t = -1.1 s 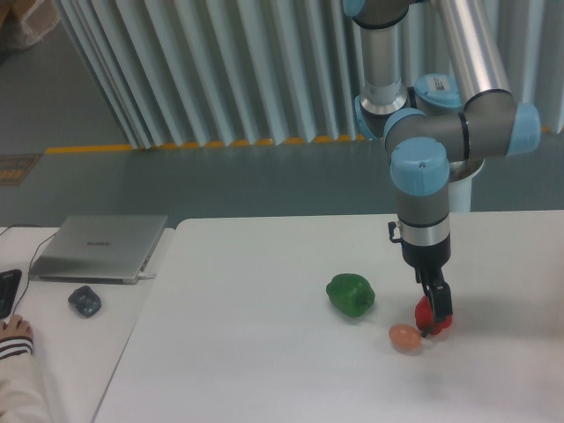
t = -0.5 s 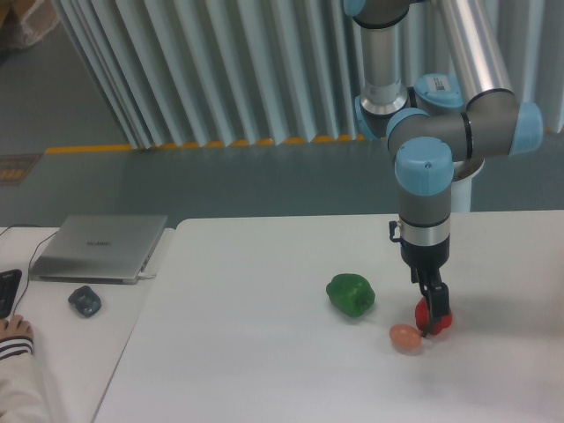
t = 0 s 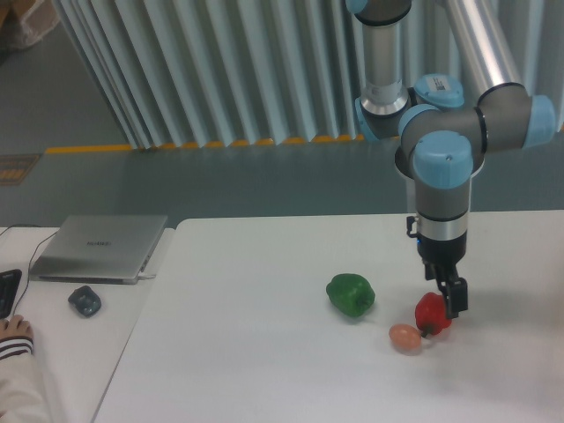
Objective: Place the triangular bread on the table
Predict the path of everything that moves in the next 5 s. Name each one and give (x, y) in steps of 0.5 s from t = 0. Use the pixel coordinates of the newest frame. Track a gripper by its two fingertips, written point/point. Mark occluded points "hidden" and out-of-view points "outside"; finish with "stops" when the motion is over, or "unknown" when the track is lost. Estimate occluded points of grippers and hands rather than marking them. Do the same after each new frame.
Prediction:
gripper: (451, 315)/(431, 280) (490, 299)/(473, 264) (546, 292)/(525, 258) outside outside outside outside outside outside outside outside

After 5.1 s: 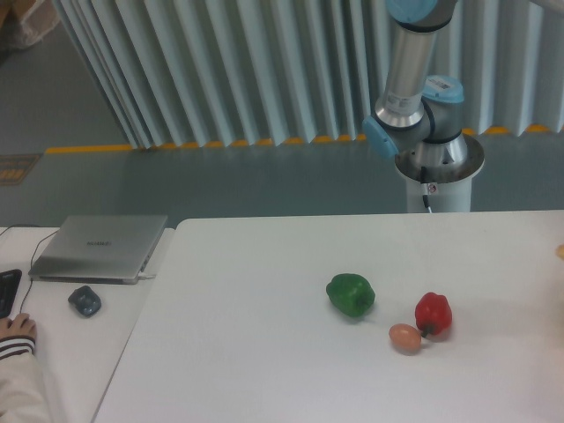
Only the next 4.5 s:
triangular bread: (562, 254) (506, 273) (460, 299) (410, 321) (378, 317) (363, 318) (354, 320) (343, 337) (338, 330) (333, 319)
gripper: outside (510, 269)/(503, 260) (471, 293)/(463, 285) (410, 318)/(402, 310) (379, 315)/(372, 307) (362, 315)/(355, 308) (361, 317)/(353, 310) (352, 326)/(332, 305) (377, 326)/(346, 298) (411, 314)/(388, 284)

